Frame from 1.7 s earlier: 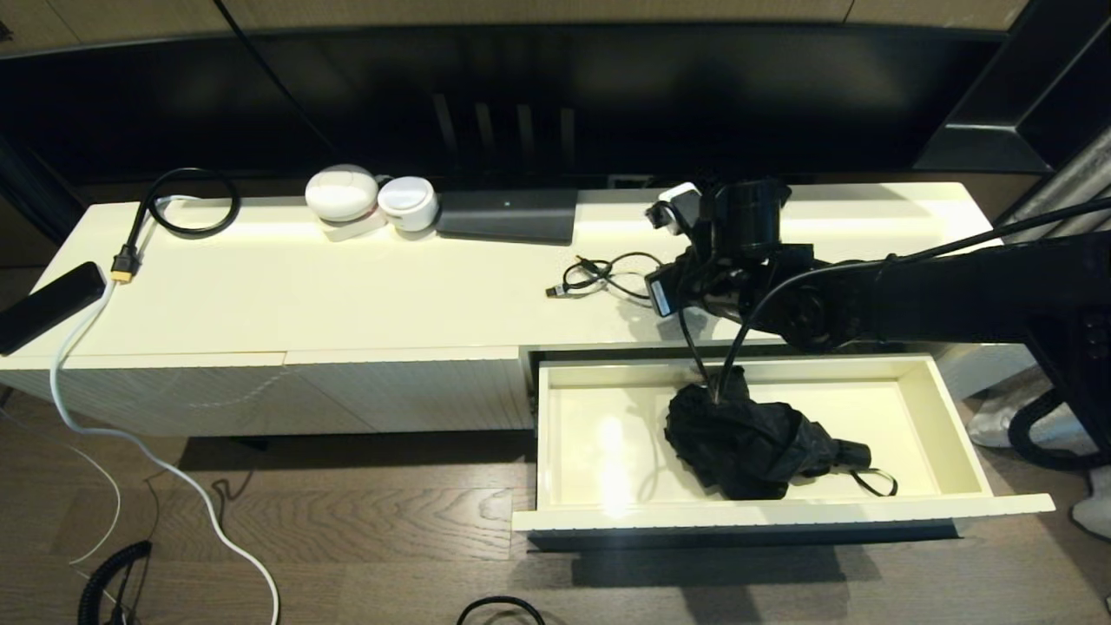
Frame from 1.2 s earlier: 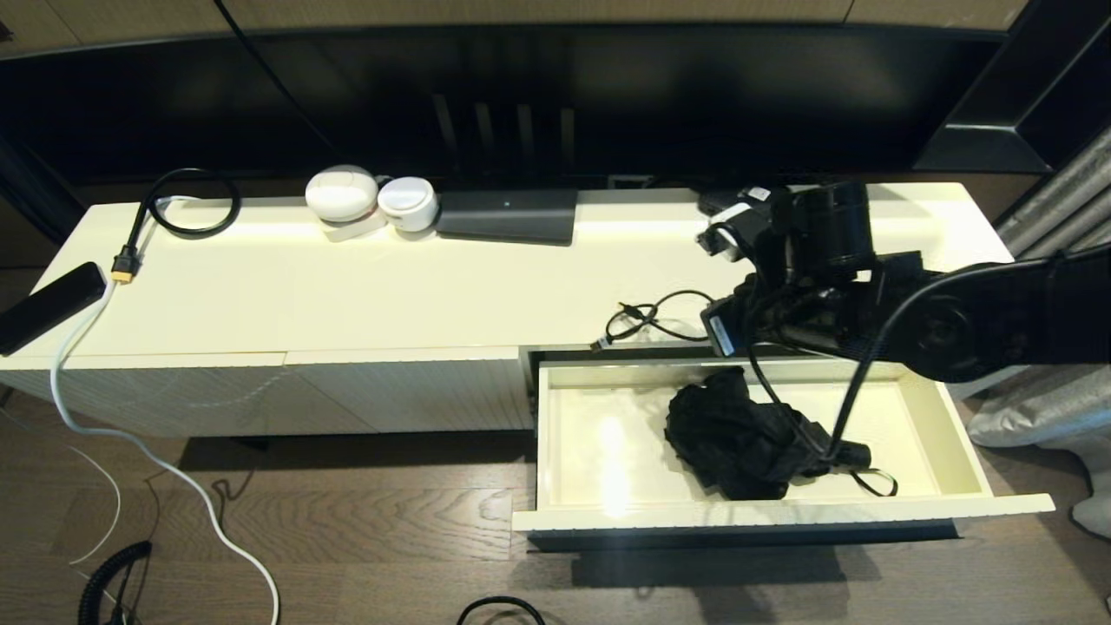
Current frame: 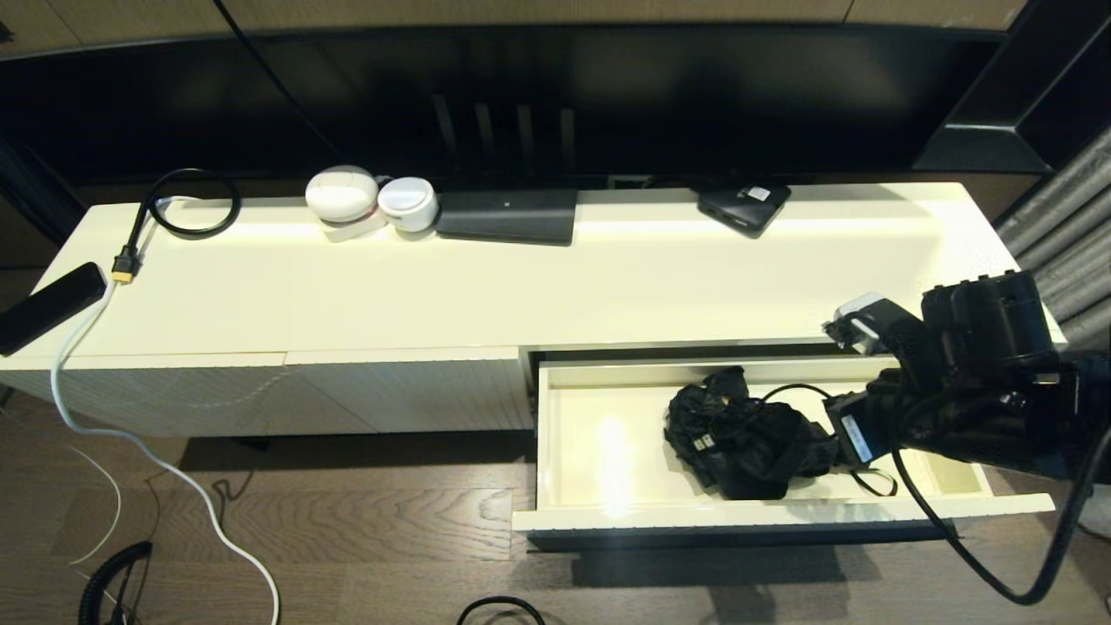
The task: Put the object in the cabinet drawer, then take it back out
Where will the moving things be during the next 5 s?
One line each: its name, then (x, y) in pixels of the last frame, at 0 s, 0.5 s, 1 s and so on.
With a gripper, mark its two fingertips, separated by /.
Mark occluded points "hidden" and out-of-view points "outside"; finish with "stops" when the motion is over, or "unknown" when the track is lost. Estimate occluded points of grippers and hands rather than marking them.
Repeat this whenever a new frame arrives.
robot's right gripper: (829, 403)/(832, 402) (829, 408)/(831, 407) (832, 424)/(834, 423) (831, 434)/(833, 434) (826, 422)/(836, 418) (803, 415)/(852, 398) (844, 391)/(904, 357) (899, 451)/(900, 449) (834, 532)/(834, 529) (794, 545)/(794, 543) (776, 531)/(776, 529)

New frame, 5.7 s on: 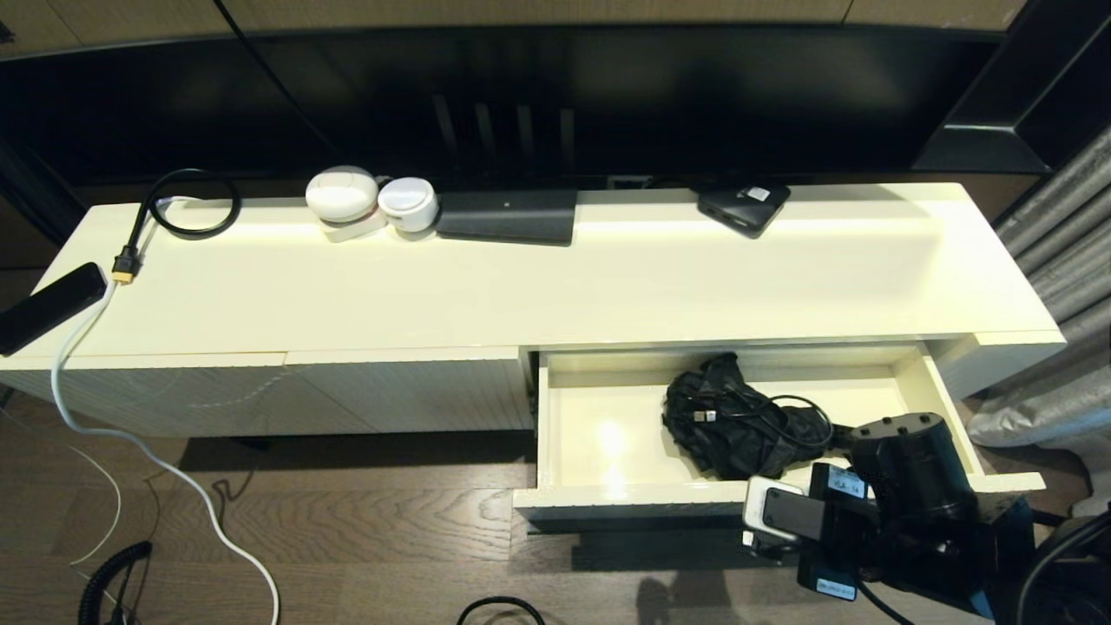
black USB cable: (769, 417) (764, 399) (758, 374) (754, 360) (751, 351) (750, 344) hidden hidden hidden hidden hidden
cream cabinet drawer: (753, 432) (751, 414) (745, 391) (743, 379) (741, 367) (739, 357) (738, 352) (738, 352) (738, 352) (736, 349) (734, 341)
black folded umbrella: (750, 422) (745, 404) (742, 379) (738, 365) (735, 352) (734, 342) (733, 337) (733, 337) (733, 337) (733, 334) hidden
robot's right gripper: (770, 509)/(771, 507) (769, 487)/(769, 485) (760, 453)/(761, 451) (752, 432)/(753, 430) (750, 418)/(750, 416) (749, 398)/(750, 396) (764, 413)/(765, 411) (782, 437)/(783, 435) (760, 412)/(761, 411) (750, 397)/(751, 395) (740, 376)/(741, 375)

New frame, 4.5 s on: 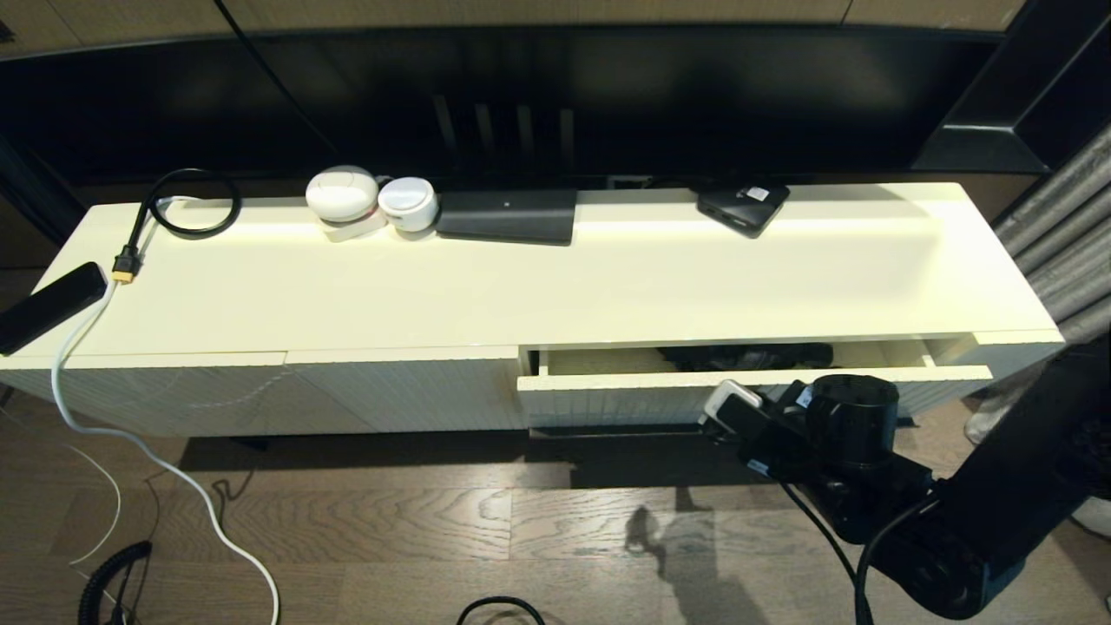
cream cabinet drawer: (736, 349) (734, 340) (732, 332) stops
robot's right gripper: (750, 396)/(751, 394) (740, 375)/(741, 374) (735, 366)/(737, 365) (740, 362)/(741, 361) (781, 391)/(782, 389) (862, 486)/(863, 484) (878, 575)/(878, 572) (853, 575)/(853, 572) (810, 527)/(810, 524) (816, 538)/(816, 529) (836, 600)/(827, 527)

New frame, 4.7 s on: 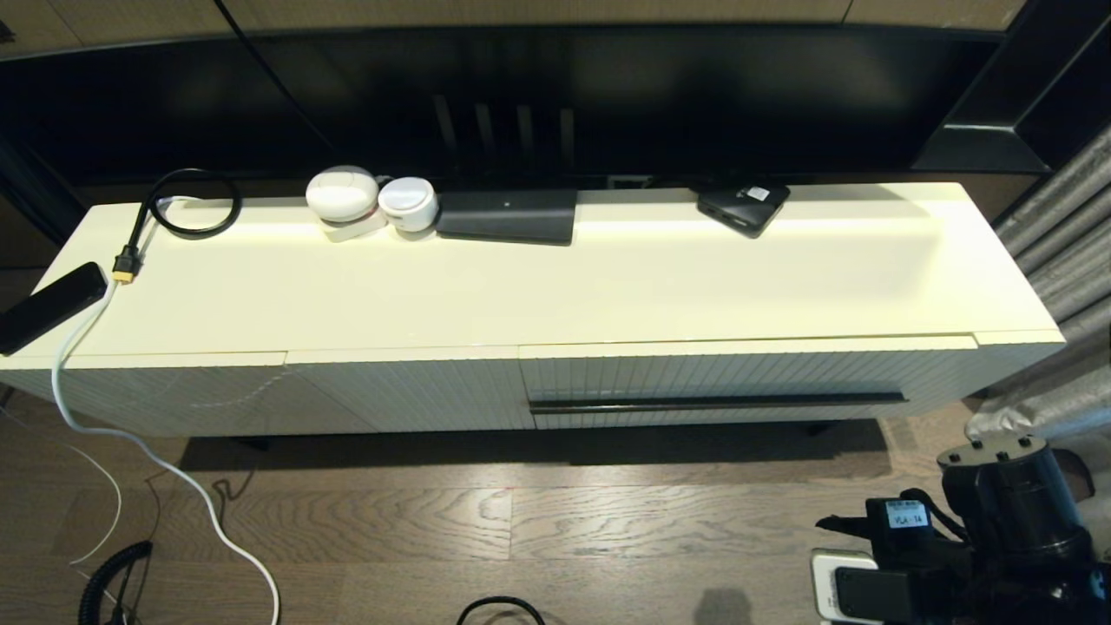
robot's right gripper: (826, 569)/(822, 524) (834, 613)/(822, 526) (790, 575)/(784, 486) (762, 549)/(761, 464) (748, 532)/(751, 451) (740, 522)/(744, 446) (735, 504)/(741, 430) (724, 488)/(732, 417) (721, 479)/(730, 411) (720, 478)/(729, 411) (719, 468)/(728, 403)

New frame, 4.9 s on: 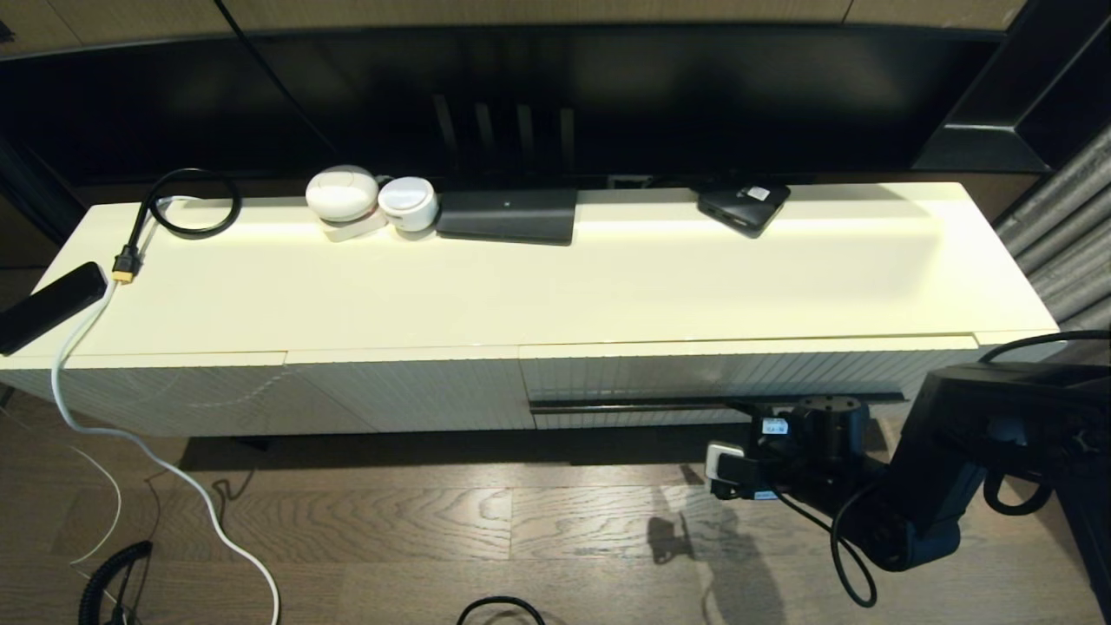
robot's right gripper: (719, 470)/(729, 404) (722, 469)/(730, 404) (718, 457)/(727, 393) (718, 460)/(725, 396) (719, 471)/(726, 406) (724, 491)/(728, 423) (728, 496)/(731, 426) (723, 475)/(728, 406) (718, 466)/(724, 400) (719, 474)/(725, 408) (724, 492)/(727, 424)

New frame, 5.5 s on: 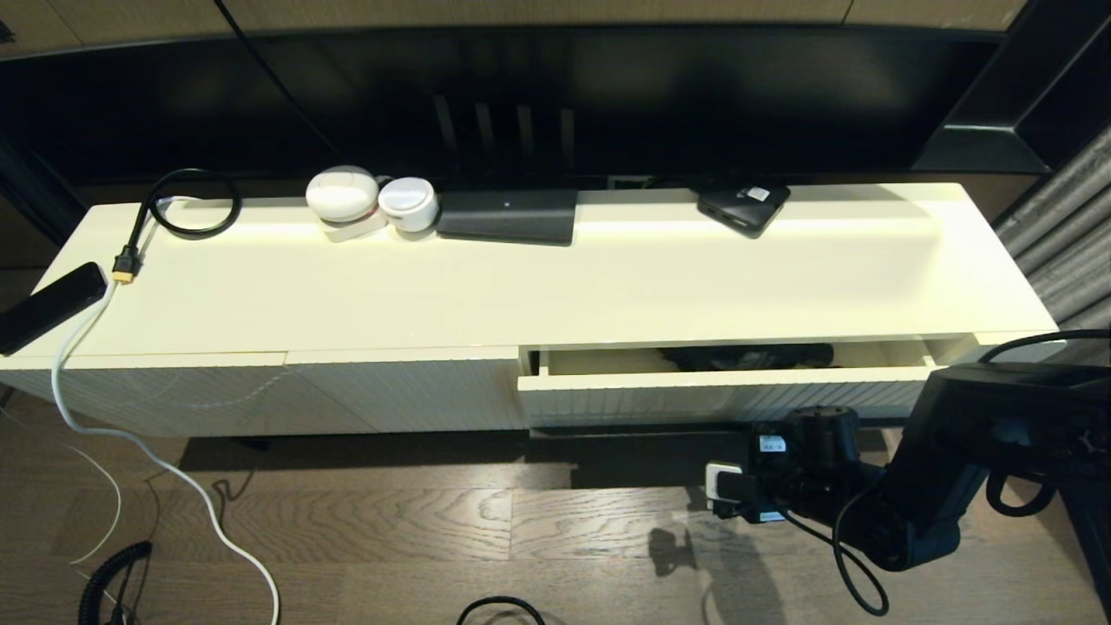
cream cabinet drawer: (736, 349) (741, 367) (743, 373) (743, 373) (743, 373) (743, 373) (743, 373) (743, 375) (745, 380) stops
black folded umbrella: (733, 333) (736, 352) (738, 359) (738, 359) (738, 359) (738, 359) (738, 359) (738, 361) (739, 366) stops
robot's right gripper: (730, 508)/(731, 438) (746, 539)/(743, 463) (762, 530)/(762, 448) (836, 522)/(835, 462) (944, 520)/(944, 517) (870, 436)/(870, 433) (815, 392)/(815, 390) (799, 398)/(799, 396) (797, 411)/(797, 410) stops

